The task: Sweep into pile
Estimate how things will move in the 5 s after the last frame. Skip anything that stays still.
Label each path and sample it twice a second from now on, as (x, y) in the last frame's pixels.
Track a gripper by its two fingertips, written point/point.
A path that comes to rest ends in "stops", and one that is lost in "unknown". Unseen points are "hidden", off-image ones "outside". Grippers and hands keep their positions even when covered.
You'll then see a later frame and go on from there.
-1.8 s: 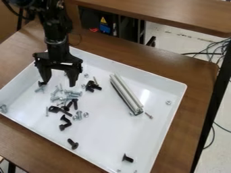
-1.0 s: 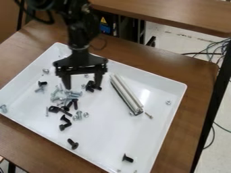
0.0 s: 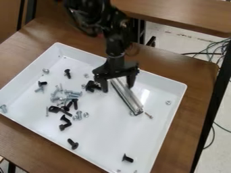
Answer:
aluminum extrusion bar: (126, 94) (126, 94) (125, 95) (127, 108) (135, 126) (143, 134) (147, 128) (150, 119) (154, 111) (93, 91) (58, 83)
thin silver screw: (149, 116) (149, 116) (149, 116) (149, 116) (149, 116) hidden hidden hidden (135, 118) hidden hidden
silver hex nut: (132, 113) (132, 113) (123, 115) (116, 117) (113, 119) (113, 119) (113, 119) (113, 119) (113, 119) (107, 119) (105, 119)
silver hex nut: (168, 103) (168, 103) (168, 103) (168, 103) (168, 103) (168, 103) hidden hidden hidden (100, 70) (88, 70)
short black screw: (42, 84) (42, 84) (42, 84) (42, 84) (42, 84) (42, 84) (42, 84) (42, 84) (42, 84) (42, 84) (28, 85)
black bolt cluster: (93, 86) (93, 86) (93, 86) (93, 86) (93, 86) (93, 86) (93, 86) (93, 86) (93, 86) hidden (41, 80)
silver bolt cluster: (66, 95) (66, 95) (66, 95) (66, 95) (66, 95) (66, 95) (66, 95) (66, 95) (66, 95) (62, 93) (36, 91)
black T-slot nut: (54, 109) (54, 109) (54, 109) (54, 109) (54, 109) (54, 109) (54, 109) (54, 109) (54, 109) (54, 109) (47, 113)
pair of black screws: (71, 105) (71, 105) (71, 105) (71, 105) (71, 105) (71, 105) (71, 105) (71, 105) (71, 105) (68, 106) (57, 105)
robot gripper: (105, 92)/(130, 88) (111, 98)/(135, 93) (116, 98)/(132, 95) (121, 107)/(134, 109) (130, 121)/(143, 130) (139, 128)/(151, 139) (142, 123)/(154, 132) (145, 115)/(157, 122) (148, 107)/(160, 112) (85, 86)/(99, 90) (52, 81)/(64, 85)

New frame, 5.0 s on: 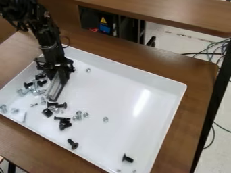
aluminum extrusion bar: (58, 83) (46, 85) (86, 108) (128, 132) (128, 138) (88, 118) (58, 108) (29, 99) (51, 100) (85, 105) (126, 115)
black countersunk screw: (127, 159) (127, 159) (127, 159) (129, 161) (139, 172) stops
thin silver screw: hidden hidden hidden (48, 78) (48, 78) (48, 78) (50, 77) (51, 77) (52, 77) stops
silver hex nut: (105, 119) (105, 119) (105, 119) (105, 119) (105, 119) hidden hidden hidden hidden hidden (20, 101)
short black screw: (28, 85) (27, 85) (27, 85) (27, 85) (27, 85) (27, 85) hidden hidden hidden hidden (33, 85)
silver bolt cluster: (36, 91) (31, 93) (31, 94) (31, 95) (31, 95) (31, 95) hidden hidden hidden hidden (26, 88)
black T-slot nut: (47, 113) (46, 114) (46, 114) (46, 114) (46, 114) (43, 113) (26, 106) (10, 98) (7, 97) stops
pair of black screws: (57, 105) (55, 106) (55, 106) (55, 106) (55, 106) (52, 105) (35, 99) (18, 93) (16, 93) (17, 94) (17, 94)
pair of black bolts: (65, 124) (65, 124) (65, 124) (65, 124) (65, 124) (65, 124) hidden hidden hidden hidden (13, 106)
silver bolt and nuts: (80, 116) (80, 116) (80, 116) (80, 116) (80, 116) (79, 116) hidden hidden hidden hidden (24, 94)
robot gripper: (52, 81)/(64, 85) (40, 80)/(54, 83) (80, 102)/(93, 107) (122, 126)/(135, 132) (123, 133)/(136, 140) (81, 113)/(94, 119) (54, 103)/(66, 110) (26, 94)/(37, 101) (48, 96)/(59, 102) (81, 99)/(93, 106) (121, 109)/(134, 117)

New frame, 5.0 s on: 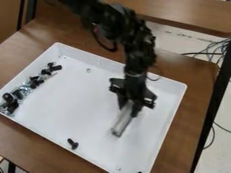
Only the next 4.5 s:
aluminum extrusion bar: (126, 115) (141, 110) (131, 101) (102, 89) (74, 80) (57, 81) (56, 84) (66, 89) (70, 98) (71, 101)
thin silver screw: (53, 75) (53, 75) (53, 75) (53, 75) (52, 75) hidden (47, 79) stops
silver hex nut: (88, 70) (88, 70) (88, 70) hidden hidden hidden hidden hidden (52, 61) (52, 61)
robot gripper: (121, 109)/(134, 117) (136, 105)/(148, 112) (126, 95)/(137, 102) (96, 85)/(107, 90) (68, 77)/(80, 81) (50, 78)/(62, 81) (49, 80)/(62, 84) (60, 85)/(73, 90) (60, 95)/(77, 100) (59, 94)/(82, 101)

